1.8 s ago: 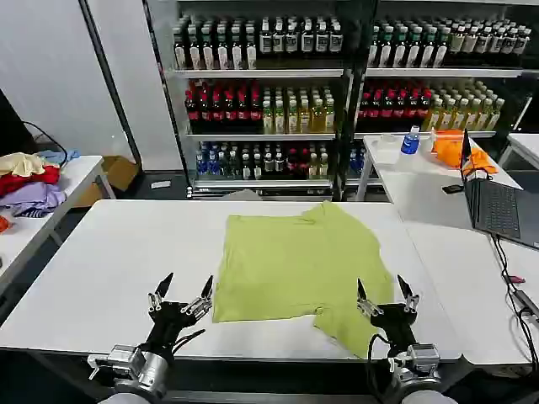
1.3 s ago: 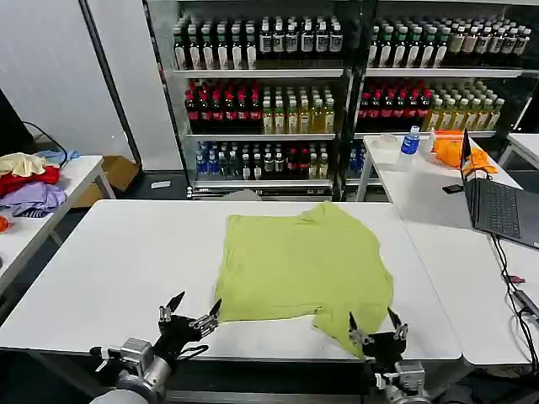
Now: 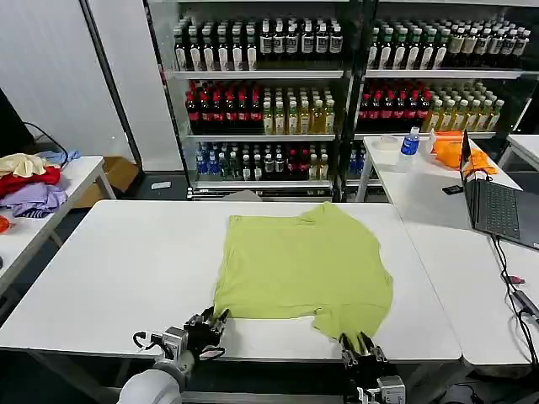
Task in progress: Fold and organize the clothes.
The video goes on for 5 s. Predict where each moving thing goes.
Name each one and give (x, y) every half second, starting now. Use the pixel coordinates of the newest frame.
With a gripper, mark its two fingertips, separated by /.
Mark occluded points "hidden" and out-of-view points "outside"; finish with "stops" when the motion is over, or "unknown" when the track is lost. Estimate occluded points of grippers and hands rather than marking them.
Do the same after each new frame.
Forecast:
lime green T-shirt: (305, 271) (303, 272) (304, 278) (302, 269) (299, 261) stops
robot's left gripper: (220, 312)/(221, 312) (219, 313)/(220, 313) (214, 310)/(215, 310) (214, 302)/(215, 303) (218, 288)/(219, 288) (224, 283)/(225, 283) (215, 273)/(241, 280) (212, 273)/(239, 279) (215, 286)/(241, 292) (224, 292)/(225, 293) (225, 293)/(226, 293)
robot's right gripper: (354, 342)/(354, 342) (360, 341)/(360, 341) (378, 320)/(378, 320) (377, 291)/(377, 291) (371, 263)/(371, 263) (362, 255)/(362, 255) (344, 261)/(370, 249) (360, 260)/(389, 252) (381, 283)/(410, 279) (385, 288)/(385, 288) (376, 291)/(376, 291)

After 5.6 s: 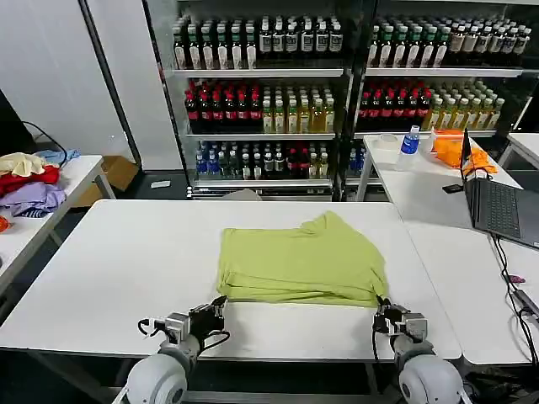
lime green T-shirt: (303, 263) (313, 272) (318, 278) (318, 278) (319, 278) (319, 278) (311, 283) (303, 287) stops
robot's left gripper: (225, 295)/(226, 296) (221, 312)/(231, 314) (215, 311)/(244, 317) (229, 301)/(244, 304) (240, 299)/(241, 299) (238, 300)/(239, 301) (233, 309)/(234, 309) (201, 315)/(230, 318) (180, 276)/(208, 277) (194, 248)/(219, 249) (215, 252)/(216, 252)
robot's right gripper: (380, 302)/(380, 302) (394, 315)/(394, 315) (385, 310)/(416, 305) (385, 300)/(416, 295) (387, 297)/(418, 292) (388, 293)/(420, 287) (387, 291)/(419, 285) (379, 280)/(410, 274) (356, 251)/(383, 246) (337, 230)/(361, 226) (337, 235)/(337, 235)

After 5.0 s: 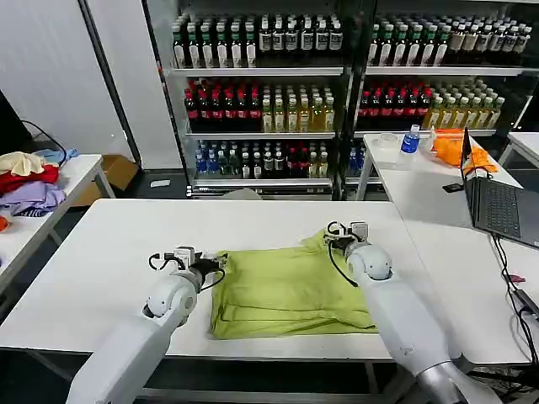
lime green T-shirt: (302, 288) (300, 287) (299, 286) (299, 287) (302, 295) (305, 303) (306, 303) (307, 303) stops
robot's left gripper: (215, 252)/(216, 252) (222, 255)/(223, 255) (222, 250)/(223, 250) (219, 246)/(220, 246) (217, 260)/(219, 260) (210, 285)/(232, 288) (204, 286)/(231, 289) (193, 281)/(221, 281) (204, 290)/(231, 285) (232, 294)/(234, 294) (237, 296)/(238, 295)
robot's right gripper: (337, 235)/(337, 235) (332, 240)/(332, 240) (332, 236)/(332, 236) (340, 228)/(340, 228) (361, 246)/(361, 246) (371, 274)/(379, 273) (367, 279)/(396, 277) (373, 281)/(405, 278) (370, 285)/(401, 282) (373, 287)/(405, 284) (373, 287)/(405, 283)

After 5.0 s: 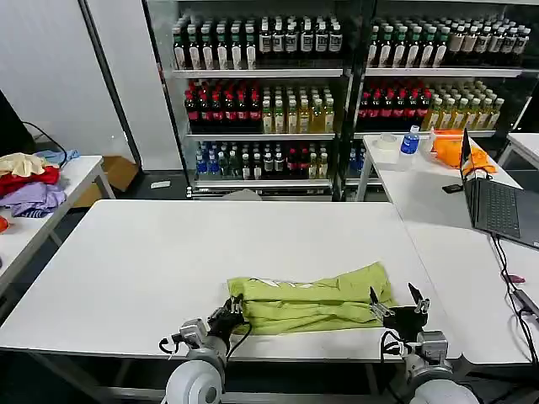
lime green T-shirt: (311, 303) (296, 300) (237, 290) (252, 290) (266, 290) (272, 290) (273, 292) (273, 292) (273, 292) (276, 292) (280, 292)
robot's left gripper: (237, 296)/(238, 295) (223, 287)/(224, 287) (160, 269)/(162, 268) (193, 254)/(194, 253) (254, 254)/(255, 253) (276, 264)/(295, 253) (270, 263)/(290, 254) (221, 278)/(243, 270) (221, 286)/(243, 281) (242, 283)/(249, 280) (247, 281)/(248, 280)
robot's right gripper: (373, 287)/(405, 283) (377, 284)/(410, 281) (377, 281)/(410, 278) (378, 281)/(410, 278) (375, 278)/(406, 276) (373, 275)/(405, 272) (376, 275)/(407, 273) (375, 277)/(406, 274) (380, 279)/(413, 276) stops

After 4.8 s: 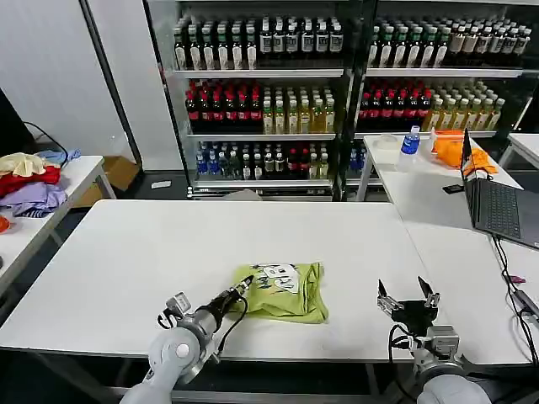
lime green T-shirt: (279, 292) (271, 289) (209, 269) (148, 247) (190, 261) (239, 263) (266, 263) (268, 264) (269, 264) (269, 264) (277, 260)
robot's left gripper: (246, 282)/(247, 281) (246, 275)/(246, 274) (185, 250)/(186, 249) (140, 215)/(141, 214) (208, 242)/(209, 242) (267, 244)/(283, 247) (301, 231)/(328, 235) (247, 222)/(274, 222) (183, 236)/(211, 234) (175, 244)/(203, 242) (174, 248)/(201, 246)
robot's right gripper: (382, 280)/(415, 277) (383, 279)/(417, 276) (385, 271)/(418, 269) (390, 268)/(423, 267) (393, 274)/(427, 273) (396, 273)/(431, 272) (394, 269)/(429, 267) (361, 261)/(391, 258) (313, 246)/(339, 244) (303, 242)/(303, 242) (303, 240)/(303, 240)

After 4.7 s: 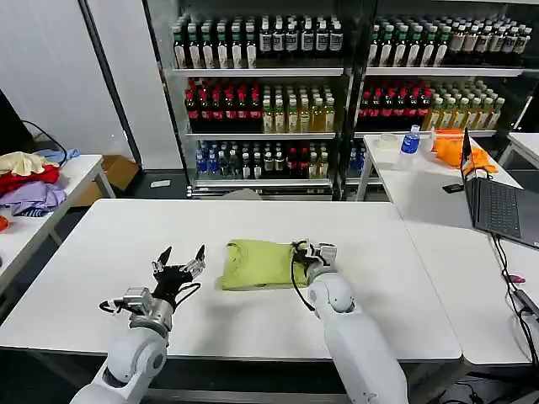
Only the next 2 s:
lime green T-shirt: (269, 264) (282, 257) (285, 256) (288, 255) (290, 255)
robot's left gripper: (174, 246)/(202, 244) (175, 250)/(203, 248) (180, 252)/(207, 251) (187, 256)/(215, 255) (187, 258)/(215, 258)
robot's right gripper: (300, 244)/(300, 244) (310, 237)/(310, 237) (313, 227)/(337, 224) (335, 233)/(362, 229) (369, 259)/(401, 256)

